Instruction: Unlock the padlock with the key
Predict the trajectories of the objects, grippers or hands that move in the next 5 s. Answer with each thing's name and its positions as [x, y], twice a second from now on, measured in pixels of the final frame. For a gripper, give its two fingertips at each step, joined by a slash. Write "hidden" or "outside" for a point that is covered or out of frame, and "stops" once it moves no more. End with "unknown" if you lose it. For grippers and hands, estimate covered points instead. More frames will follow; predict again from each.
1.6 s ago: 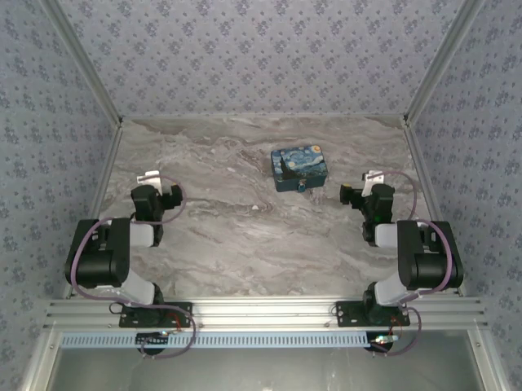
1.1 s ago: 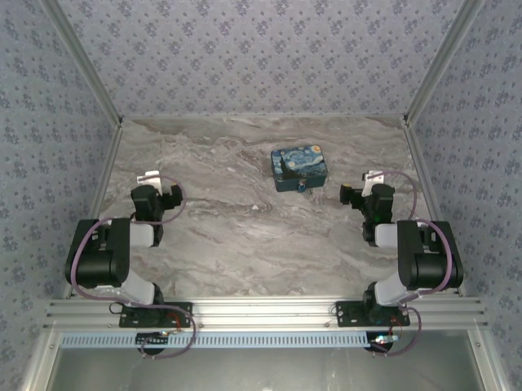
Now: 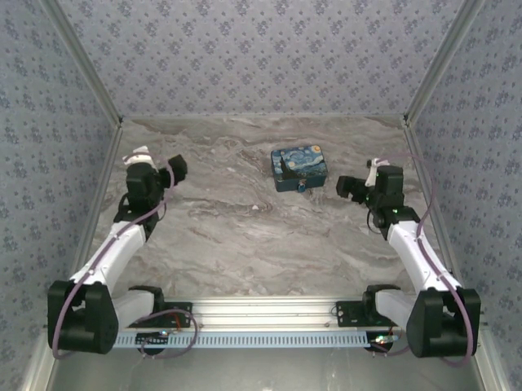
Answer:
small silver key: [330, 218] hidden hidden hidden hidden hidden hidden hidden [310, 189] [299, 184] [294, 182]
robot's left gripper: [150, 168]/[176, 157] [212, 167]/[237, 162] [218, 166]/[243, 162] [217, 167]/[242, 162] [216, 167]/[241, 162] [216, 168]/[241, 163] [217, 168]/[242, 162] [227, 165]/[242, 150] [270, 177]/[274, 162] [294, 186]/[293, 172] [295, 186]/[294, 172]
robot's right gripper: [343, 180]/[369, 185] [326, 230]/[345, 234] [324, 235]/[335, 236] [325, 232]/[333, 233] [325, 233]/[330, 233] [327, 232]/[327, 232] [326, 228]/[327, 228] [325, 206]/[326, 206] [315, 186]/[315, 186] [299, 181]/[300, 181] [294, 177]/[295, 177]

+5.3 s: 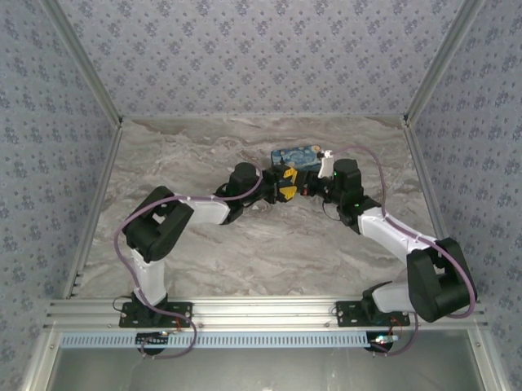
small silver key: [294, 182] [293, 182] [293, 182] [293, 182] [294, 182] [296, 180] [291, 158] [293, 152] [293, 154] stops
robot's left gripper: [296, 187]/[295, 172] [295, 185]/[294, 174] [294, 181]/[293, 176] [293, 179]/[293, 178] [293, 179]/[293, 179] [294, 179]/[294, 179] [286, 151]/[286, 151] [293, 148]/[293, 148] stops
robot's right gripper: [294, 174]/[294, 174] [293, 177]/[294, 177] [294, 180]/[294, 180] [294, 179]/[294, 179] [295, 180]/[296, 180] [298, 180]/[298, 180] [301, 172]/[308, 173] [303, 160]/[307, 160] [294, 160]/[296, 160] stops

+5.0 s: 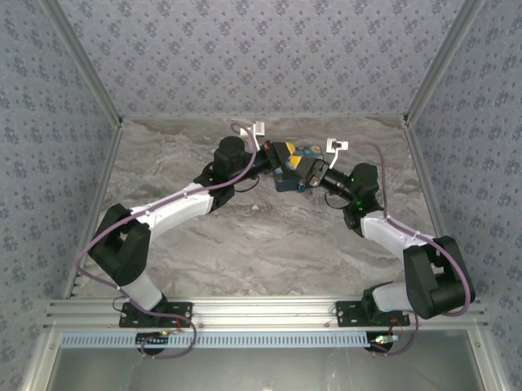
blue Starry Night tin box: [299, 168] [299, 168] [299, 168] [299, 168] [299, 168] [295, 169] [281, 178] stops
small blue padlock: [302, 187] [302, 187] [302, 187] [302, 187] [302, 187] [294, 189] [268, 195] [268, 195] hidden hidden hidden
small silver key: [291, 157] [290, 158] [299, 171] [304, 180] [310, 189] [310, 189] [308, 190] [295, 186] [289, 184] stops
robot's left gripper: [293, 148]/[293, 148] [292, 149]/[294, 148] [258, 153]/[271, 144] [261, 178]/[278, 171] [261, 186]/[278, 178] [251, 185]/[269, 176] [232, 182]/[250, 174] [237, 186]/[254, 187] [252, 196]/[267, 200] [259, 195]/[272, 199] [263, 194]/[274, 198]
robot's right gripper: [292, 158]/[293, 158] [292, 159]/[292, 159] [301, 175]/[302, 175] [311, 193]/[311, 193] [312, 194]/[312, 194] [312, 194]/[313, 194] [309, 195]/[309, 195] [297, 195]/[297, 195] [287, 184]/[287, 184] [287, 187]/[287, 187] [286, 188]/[286, 188]

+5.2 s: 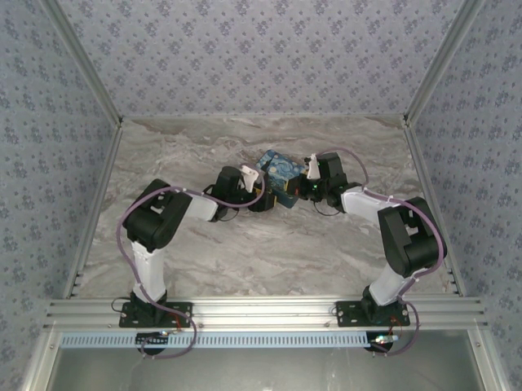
blue Starry Night tin box: [280, 178] [282, 178] [283, 178] [284, 178] [287, 179] stops
small silver key: [285, 184] [285, 184] [285, 184] [285, 184] [292, 186] [294, 195] [293, 207] [291, 208] [289, 203] stops
robot's left gripper: [265, 195]/[276, 199] [267, 195]/[275, 197] [271, 195]/[278, 197] [274, 196]/[278, 197] [275, 198]/[279, 198] [279, 198]/[282, 197] stops
robot's right gripper: [286, 188]/[286, 188] [286, 188]/[286, 188] [286, 188]/[286, 188] [286, 188]/[286, 188] [294, 183]/[294, 183] [295, 219]/[295, 219] [295, 219]/[295, 219] [294, 212]/[294, 212] [291, 208]/[291, 208] [290, 206]/[290, 206] [291, 204]/[291, 203]

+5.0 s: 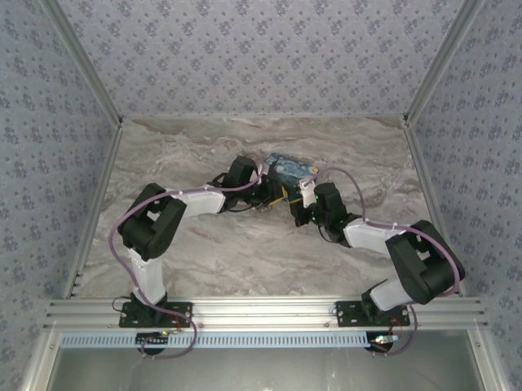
blue Starry Night tin box: [290, 178] [291, 176] [292, 175] [293, 174] [294, 175] [294, 177] [296, 177] [300, 176] stops
small blue padlock: [287, 195] [288, 195] [289, 195] [290, 195] [290, 197] [291, 200] [292, 201] [296, 201] stops
small silver key: [290, 200] [290, 198] [292, 196] [292, 196] [293, 200] [293, 204] [294, 204] [297, 203] stops
robot's left gripper: [282, 198]/[285, 196] [283, 196]/[286, 194] [285, 195]/[288, 193] [287, 193]/[289, 192] [285, 200]/[292, 195] [279, 205]/[286, 198] [286, 204]/[291, 197] [290, 207]/[295, 200] [296, 203]/[298, 199] [297, 201]/[298, 199] [295, 199]/[295, 198]
robot's right gripper: [291, 204]/[291, 204] [292, 202]/[292, 201] [293, 198]/[293, 198] [293, 196]/[293, 196] [295, 206]/[295, 206] [295, 207]/[295, 207] [295, 207]/[295, 207] [296, 207]/[296, 207] [297, 206]/[298, 206] [298, 203]/[301, 205] [305, 199]/[315, 200]

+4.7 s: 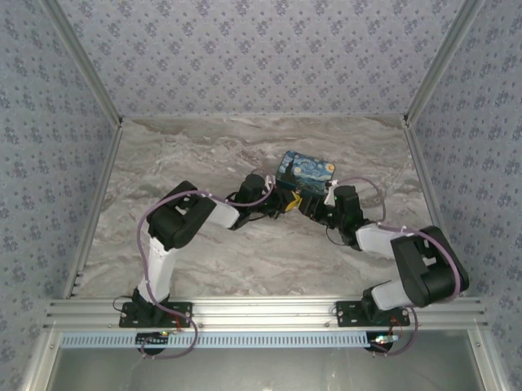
robot's left gripper: [297, 200]/[297, 199] [294, 200]/[295, 199] [294, 198]/[294, 198] [293, 198]/[294, 198] [293, 198]/[294, 198] [293, 198]/[293, 197] [293, 197]/[293, 197] [294, 196]/[294, 196] [291, 202]/[294, 195] [278, 189]/[284, 176] [264, 168]/[273, 156]
robot's right gripper: [299, 203]/[306, 207] [306, 195]/[319, 191] [301, 211]/[313, 198] [302, 212]/[307, 201] [298, 208]/[302, 200] [298, 201]/[298, 199] [297, 201]/[297, 200] [298, 201]/[298, 201] [297, 207]/[298, 207] [303, 207]/[303, 207] [307, 211]/[307, 211]

